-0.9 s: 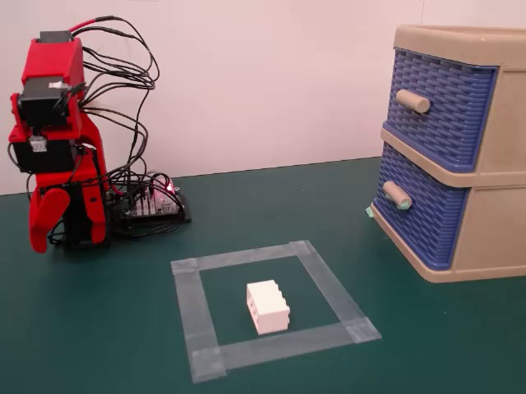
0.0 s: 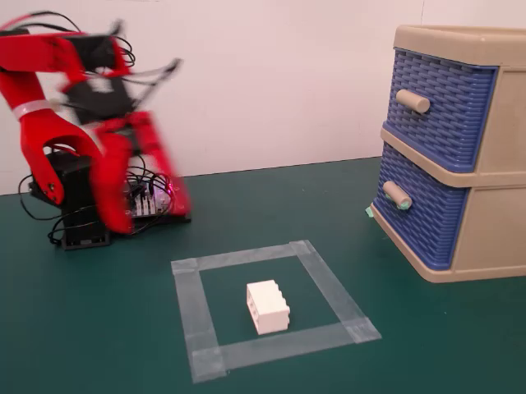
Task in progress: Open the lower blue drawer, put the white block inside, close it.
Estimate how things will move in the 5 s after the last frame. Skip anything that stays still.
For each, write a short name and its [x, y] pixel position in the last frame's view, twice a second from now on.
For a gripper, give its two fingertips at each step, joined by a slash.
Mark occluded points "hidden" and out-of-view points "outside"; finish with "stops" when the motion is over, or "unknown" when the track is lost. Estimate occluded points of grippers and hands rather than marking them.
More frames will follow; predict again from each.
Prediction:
white block: [268, 307] [268, 307] [268, 307] [268, 307] [268, 307] [268, 307] [268, 307] [268, 307] [268, 307] [270, 300] [294, 187]
blue drawer with green-tipped handle: [475, 198] [475, 198] [475, 198] [475, 198] [475, 198] [386, 206] [385, 206] stops
red robot gripper: [125, 231]/[183, 213] [243, 233]/[263, 190] [337, 214]/[345, 172] [398, 209]/[399, 171] [400, 212]/[404, 183] [299, 215]/[311, 195] [281, 245]/[307, 224] [262, 275]/[304, 253] [244, 305]/[301, 282] [252, 313]/[297, 293] [283, 206]/[316, 180]

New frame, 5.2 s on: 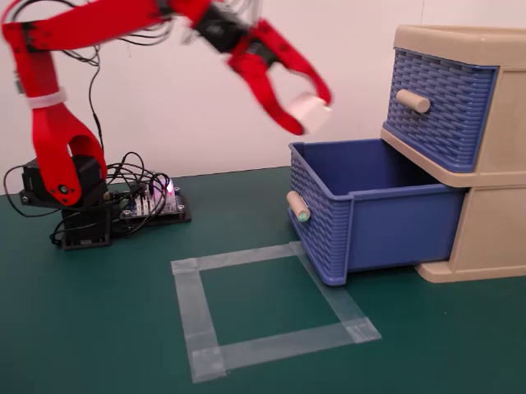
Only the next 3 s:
blue drawer with green-tipped handle: [381, 207] [388, 206] [395, 205] [416, 203] [475, 198] stops
red robot gripper: [301, 132]/[330, 102] [291, 155]/[326, 133] [281, 177]/[323, 163] [292, 198]/[338, 187] [328, 202]/[374, 181] [136, 185]/[203, 184] [38, 251]/[96, 244]

